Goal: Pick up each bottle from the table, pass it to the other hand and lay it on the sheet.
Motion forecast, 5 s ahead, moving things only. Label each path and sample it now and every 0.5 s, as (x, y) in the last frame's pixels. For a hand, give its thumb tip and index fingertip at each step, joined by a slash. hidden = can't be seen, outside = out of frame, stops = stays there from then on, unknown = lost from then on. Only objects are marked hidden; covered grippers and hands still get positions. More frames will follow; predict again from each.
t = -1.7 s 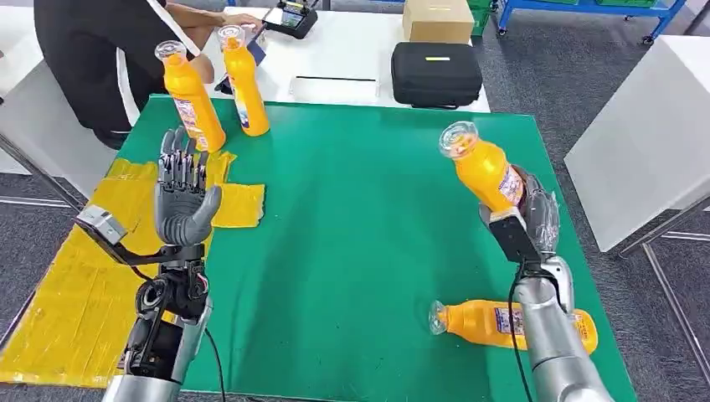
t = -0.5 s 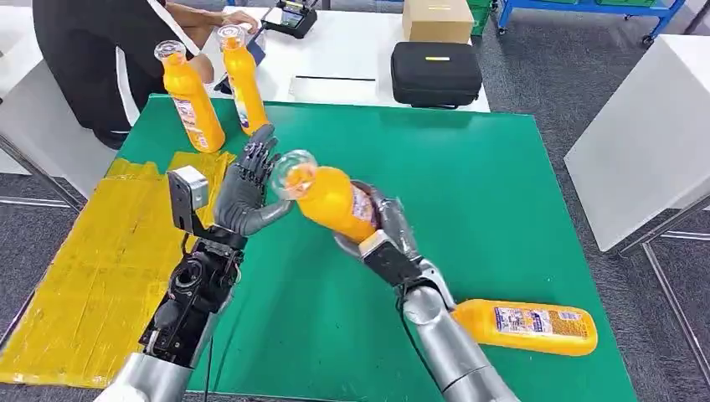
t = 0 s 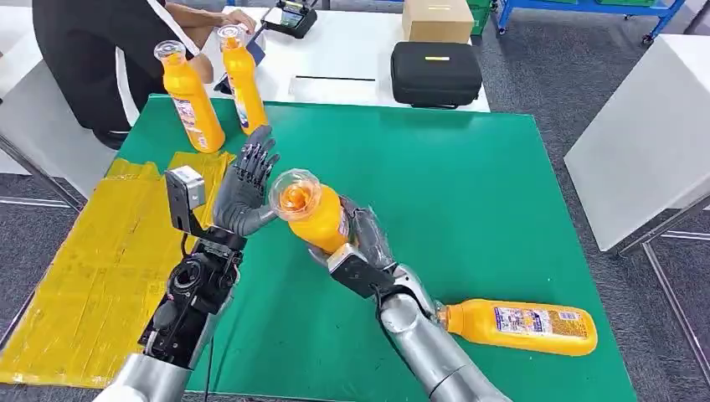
orange detergent bottle: (316, 217) (363, 186) (391, 163) (347, 172) (312, 188) (290, 198) (288, 198) (286, 198) (251, 185) (216, 172) (204, 186)
left robot hand: (282, 208)/(277, 157) (289, 205)/(279, 162) (297, 202)/(284, 165) (310, 203)/(298, 161) (311, 205)/(300, 160) (311, 207)/(301, 161) (310, 207)/(303, 165) (309, 208)/(304, 169) (281, 197)/(269, 154) (252, 185)/(233, 140) (245, 197)/(228, 153)
right robot hand: (312, 250)/(336, 199) (346, 217)/(382, 183) (367, 194)/(411, 169) (339, 208)/(370, 166) (315, 224)/(335, 178) (300, 235)/(314, 186) (297, 236)/(313, 186) (295, 237)/(312, 187) (335, 238)/(374, 181) (376, 240)/(436, 175) (388, 237)/(452, 169)

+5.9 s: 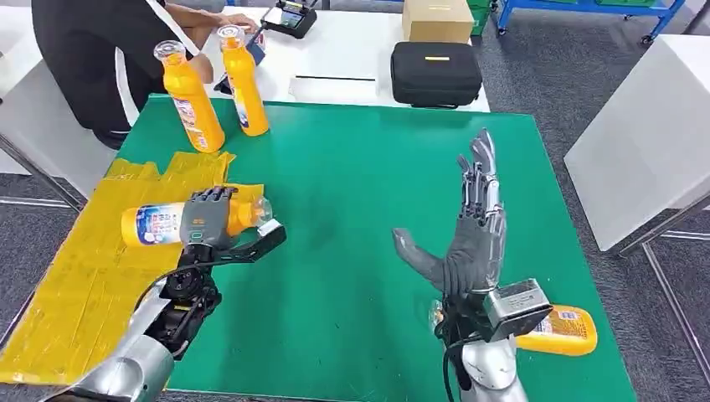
orange detergent bottle: (194, 221) (215, 201) (230, 178) (241, 162) (244, 165) (125, 105) (146, 95) (145, 101) (154, 136) (166, 177) (143, 137)
orange detergent bottle: (516, 327) (516, 327) (516, 327) (516, 327) (516, 327) (516, 327) (516, 327) (516, 327) (516, 323) (516, 318) (517, 310)
left robot hand: (242, 228)/(233, 189) (259, 221)/(240, 167) (280, 211)/(245, 150) (252, 201)/(224, 145) (260, 207)/(233, 147) (261, 208)/(234, 149) (264, 209)/(237, 152) (270, 214)/(238, 157) (272, 216)/(241, 161) (274, 218)/(244, 163) (277, 217)/(246, 164)
right robot hand: (397, 231)/(462, 158) (393, 228)/(460, 153) (391, 224)/(458, 145) (434, 264)/(430, 190) (499, 263)/(494, 190) (521, 310)/(511, 239) (505, 320)/(503, 249) (504, 325)/(506, 254) (511, 329)/(513, 265) (519, 334)/(521, 279) (527, 327)/(534, 280)
human hand on the left: outside outside outside (162, 87)/(166, 98) (209, 133)/(202, 164) (144, 120)/(165, 141) (134, 102)/(137, 122) (116, 77)/(117, 96) (133, 97)/(141, 102) (159, 129)/(176, 118) (152, 133)/(170, 128)

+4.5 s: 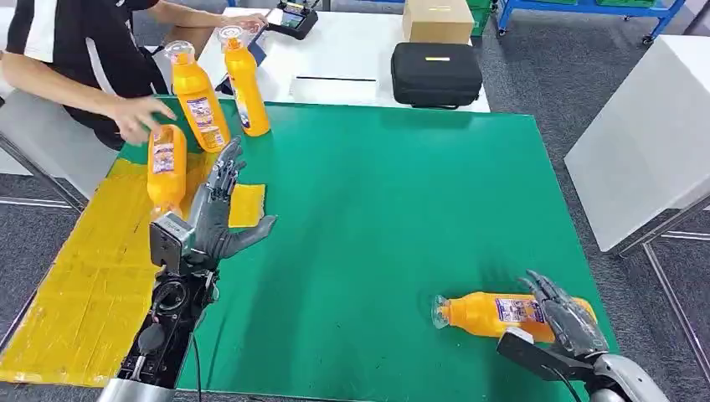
orange detergent bottle: (166, 177) (143, 137) (136, 73) (166, 73) stops
orange detergent bottle: (516, 318) (517, 310) (518, 290) (507, 275) (476, 259) (447, 198) (396, 157) (351, 162) (309, 182) (300, 195) (300, 196)
left robot hand: (274, 218)/(244, 163) (277, 217)/(246, 164) (278, 216)/(248, 164) (280, 216)/(250, 165) (282, 218)/(252, 165) (298, 222)/(274, 169) (321, 221)/(306, 164) (326, 211)/(308, 153) (325, 200)/(307, 147) (324, 202)/(314, 151) (323, 203)/(318, 158)
right robot hand: (519, 334)/(521, 279) (527, 327)/(534, 280) (529, 312)/(546, 274) (514, 300)/(536, 267) (486, 287)/(507, 250) (453, 245)/(478, 204) (394, 217)/(424, 166) (351, 224)/(378, 173) (313, 244)/(337, 192) (306, 257)/(330, 201) (305, 258)/(330, 203)
human hand on the left: (159, 129)/(176, 118) (152, 133)/(170, 128) (150, 93)/(165, 109) (161, 89)/(169, 107) outside outside outside outside outside outside outside
human hand on the right: (250, 28)/(267, 22) (249, 27)/(266, 22) (248, 28)/(265, 24) (247, 29)/(263, 24) (245, 29)/(261, 24) (243, 29)/(258, 25) (243, 28)/(258, 25) (239, 26)/(254, 24) (236, 24)/(250, 24) (238, 25)/(253, 24) (241, 26)/(257, 24)

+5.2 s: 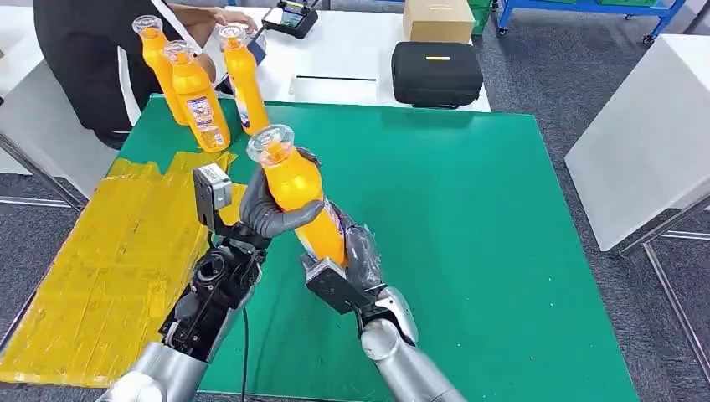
orange detergent bottle: (300, 197) (304, 198) (256, 180) (240, 198) (224, 216) (211, 230) stops
left robot hand: (323, 203)/(319, 162) (326, 197)/(324, 157) (290, 175)/(242, 139) (278, 195)/(246, 158) (267, 215)/(250, 178) (256, 229)/(248, 190) (246, 216)/(226, 172) (237, 204)/(203, 154) (236, 186)/(164, 124) (257, 215)/(204, 151) (264, 272)/(244, 200)
right robot hand: (304, 258)/(330, 203) (304, 263)/(334, 198) (300, 261)/(357, 177) (318, 255)/(379, 177) (337, 250)/(402, 177) (353, 245)/(421, 178) (361, 244)/(429, 179) (369, 243)/(437, 180) (393, 235)/(463, 181) (413, 242)/(481, 189) (440, 276)/(488, 228)

